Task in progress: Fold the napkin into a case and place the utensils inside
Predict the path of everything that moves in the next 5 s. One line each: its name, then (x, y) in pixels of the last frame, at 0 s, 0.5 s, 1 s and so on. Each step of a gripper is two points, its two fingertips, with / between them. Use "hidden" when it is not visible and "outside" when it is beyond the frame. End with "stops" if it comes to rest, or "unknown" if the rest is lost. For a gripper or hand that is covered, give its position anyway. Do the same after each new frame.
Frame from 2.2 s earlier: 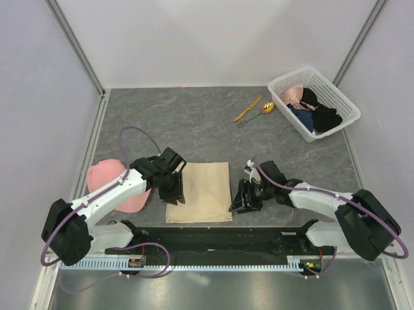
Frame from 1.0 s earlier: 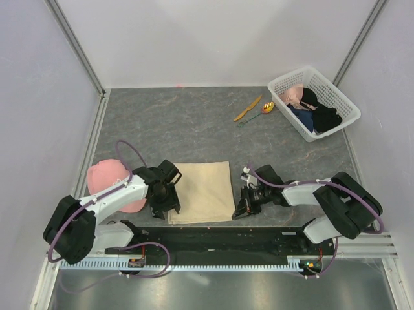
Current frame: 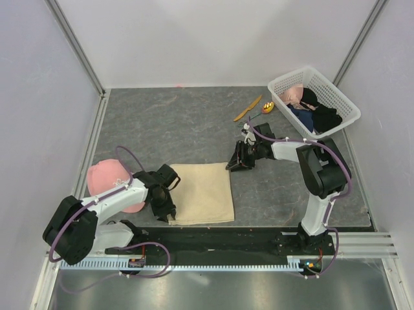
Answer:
beige cloth napkin: (201, 194) (207, 189) (210, 186) (209, 187) (209, 187) (209, 187) (211, 187) (212, 187) (212, 187) (212, 187) (217, 186)
robot's left gripper: (169, 220)/(174, 218) (174, 217)/(176, 216) (180, 211)/(189, 207) (179, 203)/(190, 198) (178, 198)/(189, 193) (176, 193)/(188, 187) (171, 182)/(181, 175) (147, 174)/(159, 164) (138, 180)/(150, 166) (137, 183)/(148, 169) (148, 179)/(160, 167)
robot's right gripper: (227, 168)/(231, 170) (234, 166)/(234, 166) (239, 159)/(246, 161) (243, 199)/(250, 200) (240, 198)/(248, 199) (241, 207)/(243, 208) (244, 192)/(255, 192) (200, 196)/(213, 191) (179, 215)/(192, 209) (183, 213)/(188, 211) (197, 214)/(197, 214)

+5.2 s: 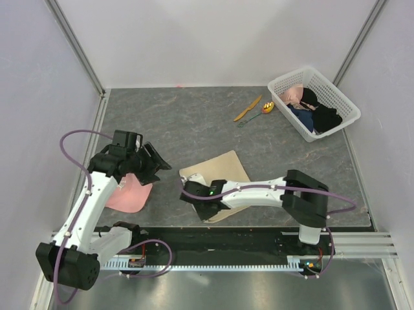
beige cloth napkin: (218, 186) (220, 183) (222, 183) (223, 183) (224, 184) (221, 184) (222, 183) (224, 183) (227, 182) (229, 180) (231, 176)
robot's left gripper: (159, 178)/(170, 167) (174, 173)/(185, 163) (177, 179)/(187, 171) (180, 182)/(190, 174) (186, 179)/(187, 178) (185, 167)/(185, 167) (191, 167)/(191, 167) (201, 165)/(201, 165) (208, 163)/(208, 163) (212, 162)/(212, 162) (217, 160)/(217, 160)
robot's right gripper: (205, 216)/(205, 216) (206, 204)/(206, 204) (212, 201)/(212, 201) (212, 197)/(212, 197) (215, 202)/(215, 202) (212, 214)/(212, 214) (216, 212)/(216, 212) (226, 211)/(226, 211) (230, 209)/(230, 209) (237, 206)/(237, 206) (240, 203)/(240, 203)

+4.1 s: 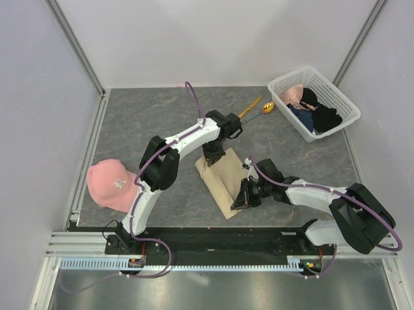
beige cloth napkin: (227, 182) (229, 179) (231, 175) (233, 172) (233, 172) (234, 172) (234, 173) (235, 173) stops
robot's left gripper: (209, 164)/(209, 164) (214, 161)/(214, 161) (218, 160)/(218, 160) (218, 156)/(218, 156) (218, 154)/(218, 154) (220, 153)/(220, 153) (224, 152)/(224, 152) (225, 155)/(225, 155) (226, 155)/(226, 155) (224, 154)/(235, 151) (219, 142)/(219, 142)
robot's right gripper: (232, 209)/(232, 209) (237, 205)/(237, 205) (240, 202)/(241, 202) (239, 184)/(247, 185) (238, 171)/(238, 171) (238, 178)/(238, 178) (238, 178)/(238, 178) (238, 169)/(238, 169) (230, 175)/(230, 175) (232, 182)/(232, 182) (232, 181)/(232, 181)

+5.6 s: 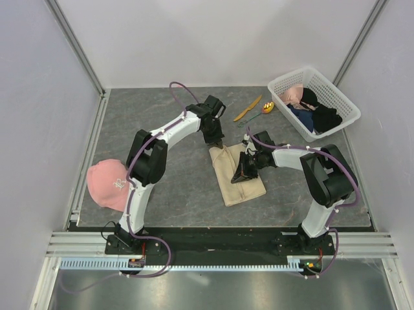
robot's left gripper: (222, 148)/(222, 148) (227, 148)/(227, 148) (227, 148)/(227, 148) (228, 154)/(228, 154) (232, 153)/(232, 153) (232, 152)/(237, 151) (240, 193)/(249, 196) (232, 195)/(241, 199) (235, 197)/(241, 200) (237, 196)/(237, 196) (242, 196)/(242, 196)
robot's right gripper: (232, 181)/(232, 181) (232, 181)/(232, 181) (233, 179)/(233, 179) (236, 188)/(236, 188) (241, 201)/(241, 201) (242, 178)/(242, 178) (245, 184)/(245, 184) (245, 185)/(245, 185) (245, 186)/(245, 186) (246, 190)/(246, 190) (245, 190)/(245, 190)

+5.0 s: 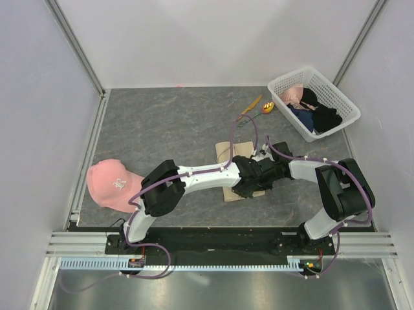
robot's left gripper: (242, 195)/(242, 195) (237, 194)/(244, 197) (227, 171)/(227, 171) (228, 181)/(228, 181) (224, 173)/(224, 173) (226, 173)/(226, 173) (221, 165)/(228, 165) (245, 182)/(257, 187) (241, 184)/(254, 190) (246, 190)/(258, 198) (247, 195)/(252, 198)
robot's right gripper: (245, 190)/(245, 190) (245, 187)/(245, 187) (234, 187)/(234, 187) (237, 200)/(237, 200) (226, 185)/(226, 185) (228, 199)/(228, 199) (258, 163)/(260, 165) (264, 176)/(267, 178) (263, 174)/(271, 179) (275, 174)/(288, 182) (272, 178)/(285, 185)

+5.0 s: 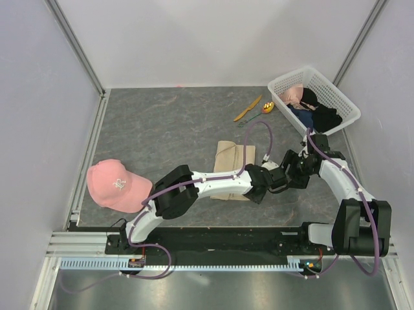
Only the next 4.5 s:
beige cloth napkin: (234, 171) (234, 173) (234, 175) (238, 177) (241, 178) (242, 177) (242, 178) (241, 178) (238, 178) (237, 178)
robot's left gripper: (246, 194)/(253, 199) (243, 192)/(243, 192) (246, 191)/(246, 191) (248, 194)/(249, 194) (237, 163)/(237, 163) (237, 168)/(237, 168) (238, 167)/(238, 167) (233, 166)/(233, 166) (232, 171)/(232, 171) (225, 173)/(225, 173)
robot's right gripper: (273, 177)/(286, 185) (259, 172)/(271, 181) (248, 167)/(258, 176) (252, 168)/(252, 168) (253, 165)/(253, 165) (251, 162)/(251, 162) (237, 163)/(237, 163) (241, 165)/(241, 165) (232, 163)/(232, 163) (233, 164)/(233, 164)

